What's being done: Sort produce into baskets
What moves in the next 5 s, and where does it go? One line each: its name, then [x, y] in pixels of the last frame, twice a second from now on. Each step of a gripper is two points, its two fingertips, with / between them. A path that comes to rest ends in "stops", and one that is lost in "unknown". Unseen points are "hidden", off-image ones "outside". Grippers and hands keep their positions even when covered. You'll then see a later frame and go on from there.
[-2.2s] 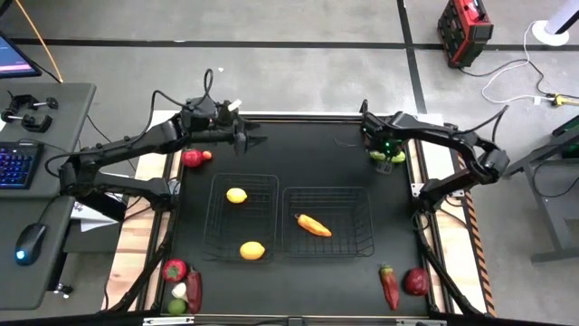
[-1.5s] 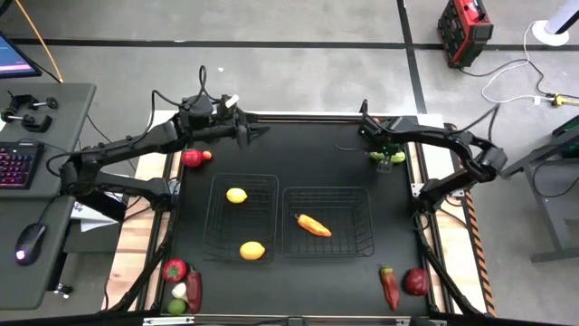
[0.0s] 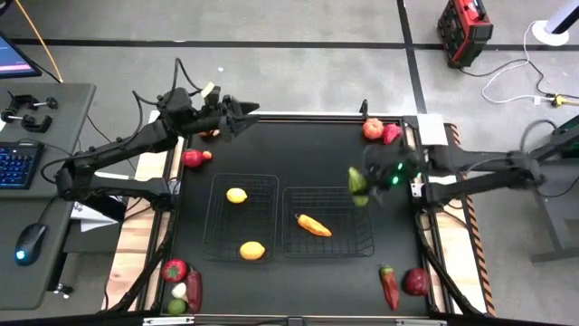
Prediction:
green bumpy gourd: [358, 187] [328, 217] [304, 242] stops
small strawberry: [206, 155] [206, 155] [206, 155] [206, 155] [206, 155] [207, 153] [209, 150] hidden hidden hidden [229, 219]
left gripper: [260, 118]/[260, 106] [245, 145]/[251, 135] [220, 168]/[232, 165] [198, 155]/[219, 160] [195, 150]/[219, 160] [200, 149]/[216, 157] [205, 149]/[213, 153] [213, 160]/[221, 162] [222, 226]/[229, 224] [223, 232]/[231, 227] [180, 285]/[201, 277]
right gripper: [356, 194]/[354, 181] [353, 192]/[350, 170] [347, 187]/[345, 157] [334, 176]/[333, 147] [330, 175]/[330, 147] [329, 176]/[329, 148] [329, 176]/[329, 148] [330, 176]/[330, 148] [332, 176]/[333, 148] [335, 177]/[335, 149] [331, 201]/[331, 170]

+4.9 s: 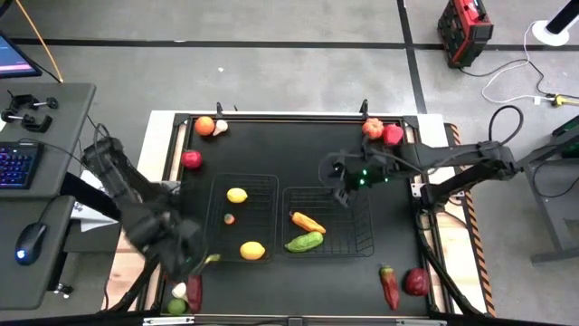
dark red long pepper: [194, 290] [194, 290] hidden hidden hidden [252, 261] [285, 218] [307, 225] stops
left gripper: [179, 281]/[199, 273] [184, 301]/[206, 292] [185, 293]/[207, 285] [188, 293]/[207, 286] [190, 292]/[205, 288] [232, 271]/[243, 262] [279, 225]/[286, 213] [297, 223]/[304, 199] [297, 208]/[295, 186] [288, 182]/[280, 168] [281, 169]/[275, 156]
right gripper: [331, 199]/[329, 168] [328, 210]/[337, 176] [329, 215]/[331, 190] [328, 214]/[330, 192] [328, 215]/[329, 193] [328, 210]/[329, 189] [325, 193]/[332, 173] [325, 183]/[334, 165] [356, 221]/[362, 194] [391, 264]/[388, 234] [400, 280]/[386, 261]

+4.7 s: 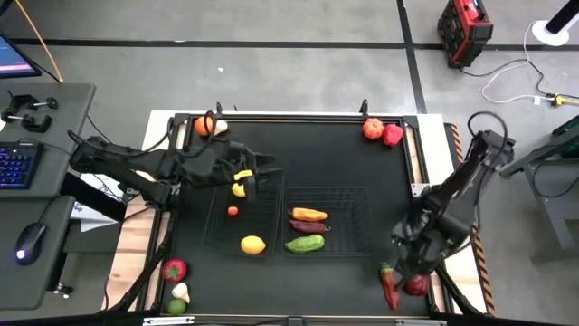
red chili with green stem: [389, 286] [389, 286] [391, 286] [395, 286] [347, 236] [329, 221] [335, 220] stops
left gripper: [283, 171]/[276, 158] [279, 168]/[274, 155] [266, 160]/[263, 145] [238, 144]/[238, 128] [242, 152]/[242, 136] [242, 155]/[242, 138] [256, 147]/[253, 132] [268, 131]/[267, 121] [271, 106]/[274, 102] [265, 95]/[268, 92] [263, 94]/[265, 91]
right gripper: [401, 274]/[393, 246] [399, 283]/[381, 271] [399, 288]/[378, 287] [402, 286]/[388, 290] [354, 244]/[345, 232] [340, 228]/[333, 207] [341, 174]/[340, 154] [348, 133]/[359, 119] [358, 124]/[383, 119] [360, 129]/[387, 125] [361, 129]/[387, 126]

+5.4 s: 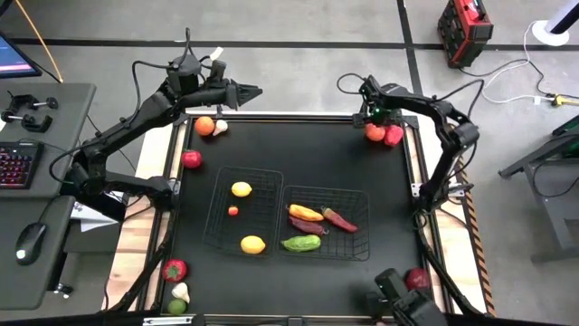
small orange pumpkin: [375, 130] [374, 138] [374, 142] [374, 142] [374, 142] [374, 142] [373, 143] [372, 145] [351, 151] [344, 193] [344, 217]
left gripper: [261, 92]/[262, 90] [262, 93]/[263, 90] [262, 95]/[263, 92] [262, 99]/[263, 96] [262, 102]/[263, 100] [262, 103]/[263, 101] [262, 103]/[263, 101] [262, 102]/[263, 99] [262, 96]/[263, 91] [264, 96]/[264, 92] [262, 130]/[267, 125]
right gripper: [361, 129]/[387, 128] [361, 132]/[388, 129] [361, 135]/[388, 131] [362, 140]/[387, 133] [363, 145]/[385, 136] [364, 145]/[384, 137] [363, 145]/[383, 137] [362, 148]/[381, 140] [345, 153]/[361, 144] [350, 198]/[344, 182] [348, 220]/[340, 203]

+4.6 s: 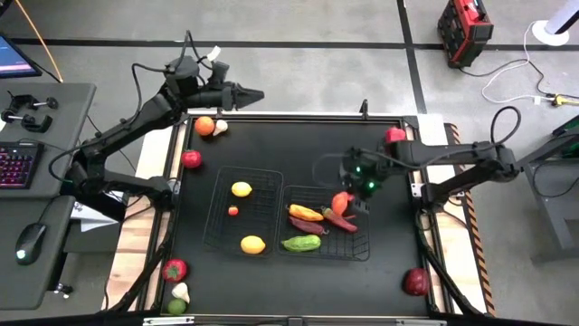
small orange pumpkin: [344, 203] [345, 221] [345, 239] stops
red apple: [191, 159] [191, 159] [191, 159] [191, 159] [191, 159] [191, 159] [191, 159] [191, 159] [191, 159] [196, 161] [203, 164]
left gripper: [264, 97]/[264, 92] [262, 138]/[267, 133] [260, 180]/[271, 174] [235, 172]/[253, 160] [197, 157]/[219, 162] [184, 150]/[208, 158] [183, 151]/[206, 162] [183, 152]/[205, 165] [184, 153]/[205, 168] [188, 154]/[209, 168] [194, 155]/[216, 168]
right gripper: [352, 209]/[341, 191] [347, 223]/[340, 206] [343, 237]/[339, 221] [351, 219]/[344, 190] [354, 204]/[356, 162] [341, 197]/[344, 158] [333, 195]/[336, 158] [327, 193]/[334, 157] [321, 192]/[335, 156] [319, 192]/[332, 158] [317, 191]/[328, 160]

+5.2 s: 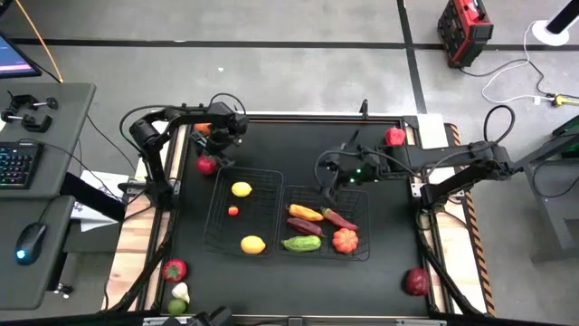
red apple: [206, 165] [206, 165] [206, 166] [205, 163] [213, 147] [249, 167] [247, 183] [252, 202] [255, 203] stops
left gripper: [196, 156]/[218, 168] [197, 157]/[217, 170] [197, 158]/[217, 170] [197, 157]/[215, 168] [204, 144]/[221, 150] [241, 173]/[252, 162] [238, 190]/[251, 175] [231, 201]/[250, 183] [239, 196]/[256, 179] [251, 187]/[262, 174] [251, 188]/[263, 178]
right gripper: [317, 191]/[327, 161] [310, 183]/[323, 158] [307, 179]/[322, 156] [307, 166]/[320, 144] [313, 151]/[322, 128] [316, 157]/[323, 133] [314, 162]/[323, 141] [320, 154]/[335, 138] [344, 138]/[368, 132] [371, 122]/[407, 126] [372, 124]/[407, 128]

